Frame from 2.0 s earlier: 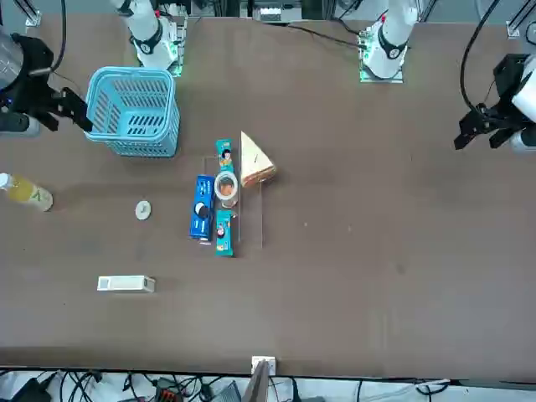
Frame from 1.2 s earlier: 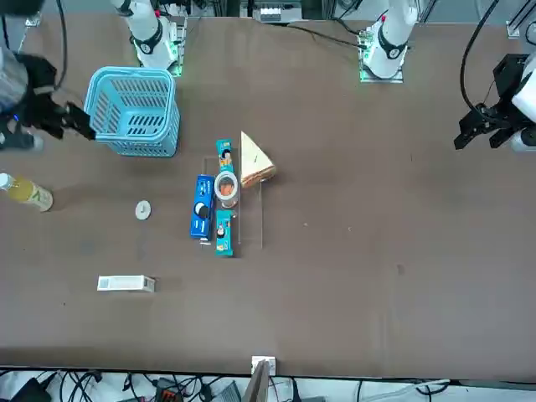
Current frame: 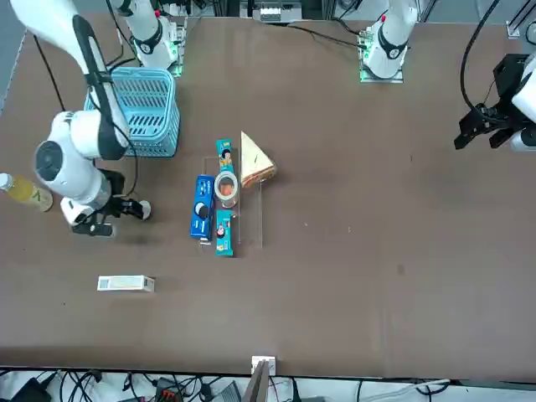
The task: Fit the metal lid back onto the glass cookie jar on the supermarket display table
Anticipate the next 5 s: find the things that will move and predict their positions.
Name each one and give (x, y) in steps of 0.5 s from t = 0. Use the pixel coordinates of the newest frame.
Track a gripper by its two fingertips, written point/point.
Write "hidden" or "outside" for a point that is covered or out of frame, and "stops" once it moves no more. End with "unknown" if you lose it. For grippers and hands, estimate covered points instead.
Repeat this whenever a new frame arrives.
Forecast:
round metal jar lid: (143, 210) (143, 210) (143, 210) (143, 210) (143, 210) (143, 211) (143, 212) (154, 206) (178, 191) (201, 177) (219, 174)
left gripper: (122, 216)/(142, 216) (135, 213)/(154, 212) (137, 211)/(155, 210) (138, 210)/(152, 210) (138, 209)/(152, 210) (138, 210)/(150, 211) (138, 211)/(148, 212) (150, 204)/(158, 205) (174, 190)/(182, 190) (198, 176)/(206, 175) (215, 173)/(224, 173)

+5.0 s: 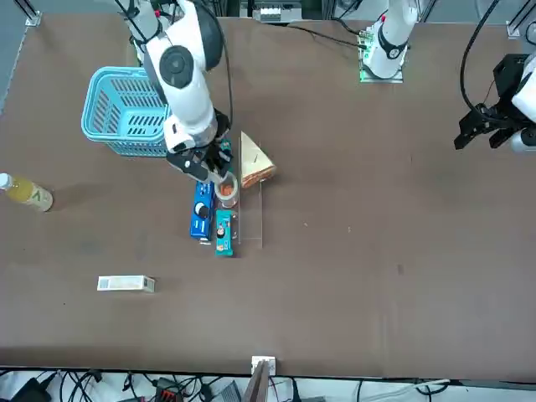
round metal jar lid: (219, 174) (224, 183) stops
left gripper: (215, 173)/(224, 173) (220, 182)/(229, 180) (221, 185)/(229, 183) stops

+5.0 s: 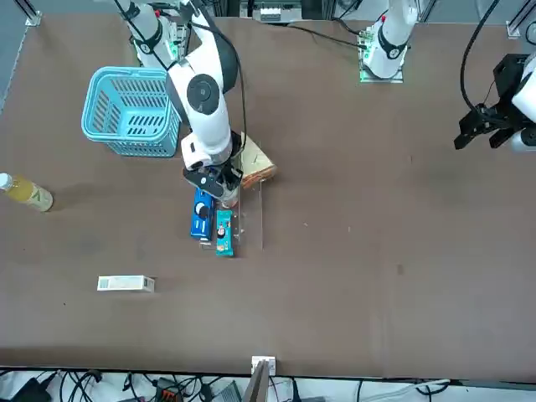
left gripper: (224, 186)/(232, 184) (224, 186)/(232, 184) (222, 185)/(233, 185) (221, 186)/(236, 187) (219, 188)/(241, 189) (214, 185)/(239, 185) (205, 177)/(230, 176) (177, 166)/(207, 163) (114, 141)/(149, 139) (53, 102)/(89, 103) (29, 93)/(68, 90)

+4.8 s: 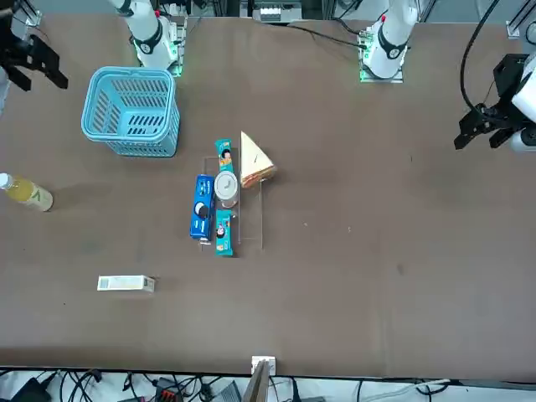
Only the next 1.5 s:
left gripper: (28, 90)/(66, 88) (31, 95)/(70, 92) (33, 105)/(72, 100) (37, 120)/(75, 117)

